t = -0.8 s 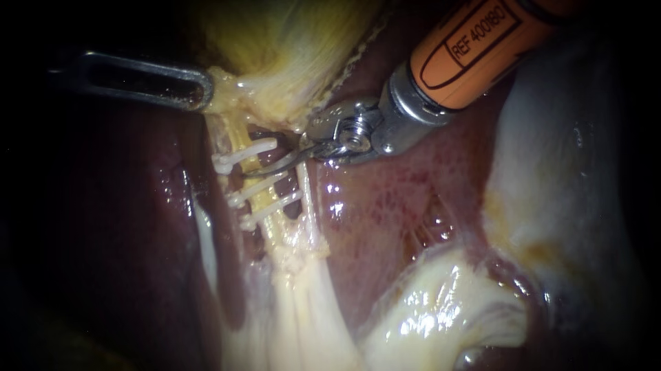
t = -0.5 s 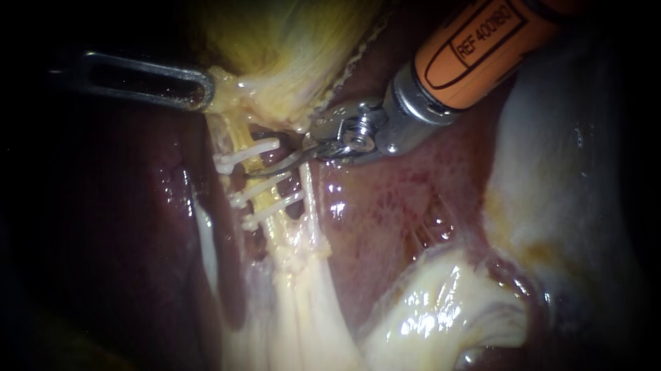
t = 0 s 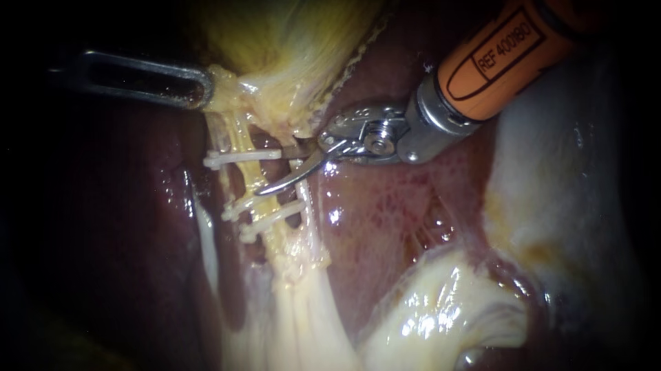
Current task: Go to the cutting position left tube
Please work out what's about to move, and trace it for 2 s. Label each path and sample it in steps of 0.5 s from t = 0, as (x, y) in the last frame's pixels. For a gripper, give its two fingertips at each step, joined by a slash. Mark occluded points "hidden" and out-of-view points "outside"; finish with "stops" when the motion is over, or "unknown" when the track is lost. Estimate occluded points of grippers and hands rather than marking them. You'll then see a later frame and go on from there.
white surgical clip: (242, 158) (238, 160) (229, 160) (223, 160) (227, 156)
white surgical clip: (253, 203) (250, 208) (245, 212) stops
yellowish tissue tube: (255, 187) (250, 188) (242, 189) stops
right gripper: (256, 194)/(264, 154) (242, 207)/(244, 171) (212, 214)/(206, 175) (190, 216)/(174, 175) (196, 204)/(167, 167)

